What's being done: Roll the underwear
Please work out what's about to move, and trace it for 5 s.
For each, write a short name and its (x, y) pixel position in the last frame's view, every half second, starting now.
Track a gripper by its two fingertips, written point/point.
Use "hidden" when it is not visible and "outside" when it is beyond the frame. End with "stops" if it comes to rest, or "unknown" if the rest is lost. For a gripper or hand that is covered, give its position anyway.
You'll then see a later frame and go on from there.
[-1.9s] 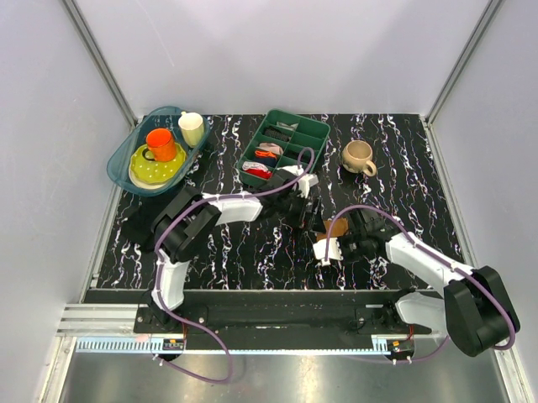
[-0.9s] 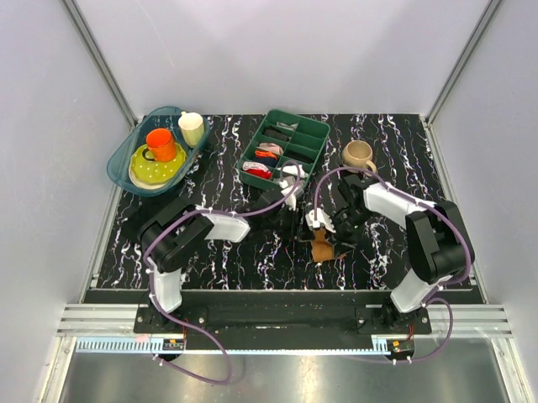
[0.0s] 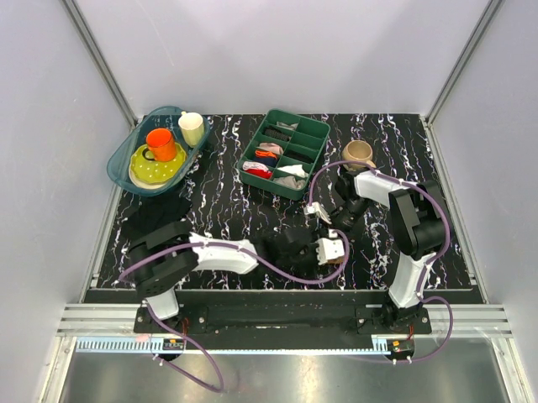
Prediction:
brown underwear: (330, 249) hidden (343, 243) (347, 252) (347, 253) (346, 253) (346, 253) (345, 253) (345, 253) (343, 253) (335, 256)
robot's left gripper: (323, 249)/(327, 272) (326, 249)/(328, 262) (329, 253)/(329, 260) (335, 259)/(335, 265) (341, 259)/(342, 264) (343, 258)/(346, 261) (342, 256)/(346, 259) (322, 234)/(334, 247) (333, 240)/(343, 252) (338, 251)/(340, 253) (329, 255)/(330, 257)
robot's right gripper: (334, 259)/(333, 255) (335, 259)/(334, 255) (346, 252)/(346, 242) (385, 232)/(393, 220) (383, 254)/(388, 235) (364, 278)/(360, 251) (355, 266)/(351, 249) (353, 258)/(352, 250) (353, 257)/(352, 250) (352, 257)/(351, 250) (353, 255)/(353, 233)

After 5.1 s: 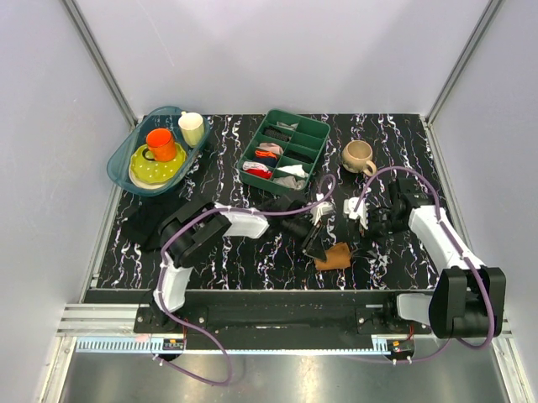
brown underwear: (334, 257) (327, 258) (323, 257) (323, 257) (322, 257) (319, 258) (318, 258) (316, 257) (312, 254) stops
robot's left gripper: (325, 257)/(326, 259) (314, 257)/(315, 260) (312, 257)/(313, 260) (312, 253)/(313, 256) (313, 253)/(313, 257) (309, 255)/(310, 258) (309, 254)/(310, 257) (308, 251)/(309, 254) (303, 251)/(304, 255) stops
robot's right gripper: (352, 254)/(352, 231) (340, 252)/(340, 233) (328, 255)/(326, 241) (325, 260)/(326, 243) (322, 249)/(323, 231) (323, 263)/(321, 247) (319, 252)/(319, 252) (320, 260)/(318, 246) (320, 248)/(321, 230) (320, 253)/(320, 240) (315, 254)/(315, 241)

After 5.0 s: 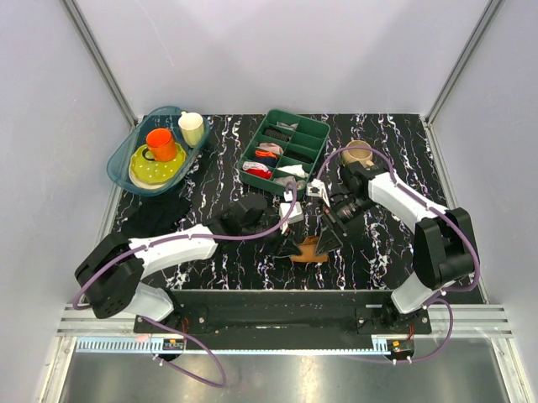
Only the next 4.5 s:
brown underwear: (309, 251) (309, 250) (308, 251) (305, 215) (303, 154) (301, 140) (306, 132) (306, 142) stops
robot's left gripper: (301, 248)/(302, 251) (300, 247)/(302, 250) (295, 226)/(305, 248) (252, 199)/(271, 220) (214, 205)/(237, 227) (209, 205)/(233, 225) (210, 205)/(234, 225) (211, 206)/(235, 226) (209, 205)/(234, 225) (177, 199)/(206, 203)
robot's right gripper: (316, 254)/(315, 240) (315, 248)/(315, 246) (315, 249)/(314, 248) (312, 213)/(312, 212) (306, 145)/(307, 144) (307, 139)/(308, 137) (310, 133)/(311, 131) (309, 149)/(311, 146) (307, 137)/(319, 120) (332, 132)/(356, 123)

